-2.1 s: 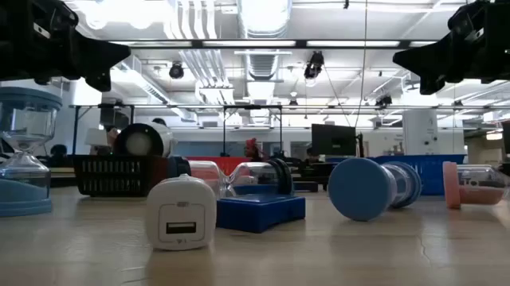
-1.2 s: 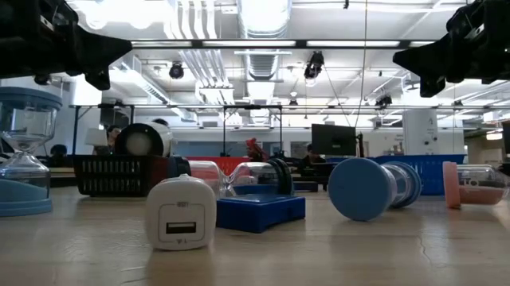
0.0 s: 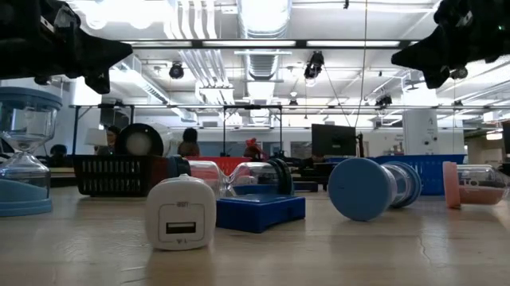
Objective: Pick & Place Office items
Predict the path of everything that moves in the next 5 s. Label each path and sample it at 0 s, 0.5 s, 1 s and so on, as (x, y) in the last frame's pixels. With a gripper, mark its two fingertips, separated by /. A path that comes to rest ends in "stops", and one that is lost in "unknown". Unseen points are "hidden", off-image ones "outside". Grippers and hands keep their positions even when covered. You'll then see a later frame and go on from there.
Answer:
light blue hourglass with blue sand: (24, 151) (24, 151) (24, 151) (24, 151) (24, 151) (24, 151) (25, 151) (23, 150) (12, 149) (10, 149) (14, 141)
robot's left gripper: (131, 49)/(131, 49) (129, 41)/(129, 40) (123, 22)/(122, 22) (125, 32)/(125, 32) (103, 42)/(101, 38) (53, 44)/(2, 12) (63, 85)/outside (72, 106)/outside (63, 107)/outside (54, 127)/outside (44, 123)/outside
robot's right gripper: (391, 59)/(390, 61) (376, 41)/(376, 43) (382, 64)/(382, 65) stops

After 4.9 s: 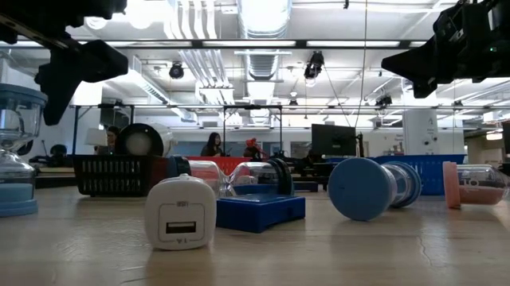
light blue hourglass with blue sand: (10, 149) (27, 105) (123, 25) (162, 17) (183, 28) (212, 34) (267, 6) hidden (320, 2) (322, 6) (323, 9)
robot's left gripper: (47, 125)/outside (47, 93)/outside outside (158, 13)/outside (172, 29)/(162, 12) (196, 31)/(185, 12) (251, 5)/outside outside (305, 4)/outside (305, 8)/outside (305, 11)/outside
robot's right gripper: (381, 63)/(381, 64) (381, 63)/(381, 64) (382, 64)/(381, 66) (382, 64)/(381, 65) (379, 66)/(378, 68) (376, 58)/(374, 66) (372, 20)/(367, 29) (351, 6)/(345, 16) (345, 6)/(339, 16) (338, 4)/(333, 15) (335, 10)/(332, 17)

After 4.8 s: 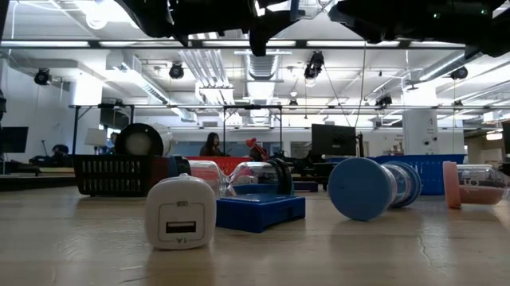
light blue hourglass with blue sand: (323, 8) (323, 10) (323, 10) (323, 9) (324, 10) (334, 20) (360, 36) (383, 80) (390, 129) (392, 150) (394, 162)
robot's left gripper: (305, 9)/outside (304, 12)/outside outside outside (147, 26)/(147, 26) (144, 64)/(144, 63) (144, 63)/(144, 63) (145, 54)/(145, 54) stops
robot's right gripper: (336, 8)/(332, 16) (334, 12)/(332, 17) (335, 11)/(332, 16) (337, 7)/(333, 14) (337, 8)/(333, 15) (337, 14)/(332, 22) (363, 22)/(362, 31) (392, 70)/(392, 75) (390, 116)/(388, 119) (396, 142)/(394, 144) (394, 154)/(393, 156)

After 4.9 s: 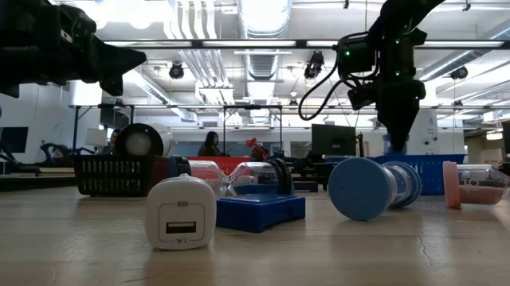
robot's left gripper: (145, 57)/(145, 57) (145, 58)/(145, 57) (145, 59)/(145, 58) (145, 59)/(145, 58) (145, 60)/(145, 59) (145, 60)/(145, 59) (153, 74)/(153, 74) (225, 39)/(225, 39) (292, 122)/(294, 121) (307, 162)/(314, 163) (300, 181)/(307, 184)
robot's right gripper: (395, 153)/(394, 154) (393, 156)/(391, 158) (390, 148)/(388, 150) (342, 42)/(344, 54) (367, 36)/(366, 38) (379, 55)/(379, 56) (383, 61)/(383, 62) stops

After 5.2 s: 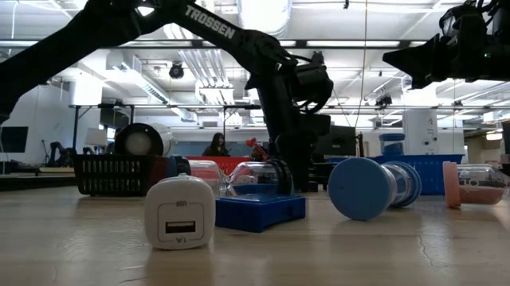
small dark purple stapler: (300, 187) (300, 187) (303, 99) (244, 81) (184, 62) (139, 50) (151, 58) (180, 61) (202, 114) (215, 145) hidden
robot's left gripper: (297, 188)/(304, 192) (300, 192)/(303, 194) (309, 100)/(311, 95) (224, 30)/(221, 20) (153, 37)/(146, 26) (145, 56)/(137, 46) (154, 53)/(153, 44) (191, 77)/(192, 74) (209, 141)/(210, 141) (219, 154)/(221, 154) (215, 174)/(215, 176)

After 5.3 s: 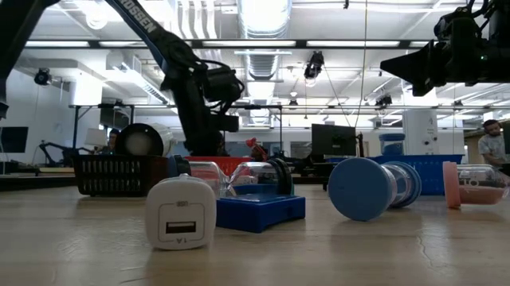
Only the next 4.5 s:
robot's left gripper: (214, 181)/(215, 183) (213, 177)/(214, 181) (203, 71)/(199, 61) (160, 33)/(159, 33) (153, 64)/(153, 64) (148, 84)/(148, 84) stops
robot's right gripper: (380, 65)/(380, 65) (380, 65)/(380, 65) (380, 65)/(380, 65) (380, 66)/(380, 66) (380, 66)/(380, 66) (380, 65)/(380, 65) (355, 71)/(355, 71) (308, 74)/(305, 79) (276, 135)/(266, 138) (280, 181)/(269, 180)

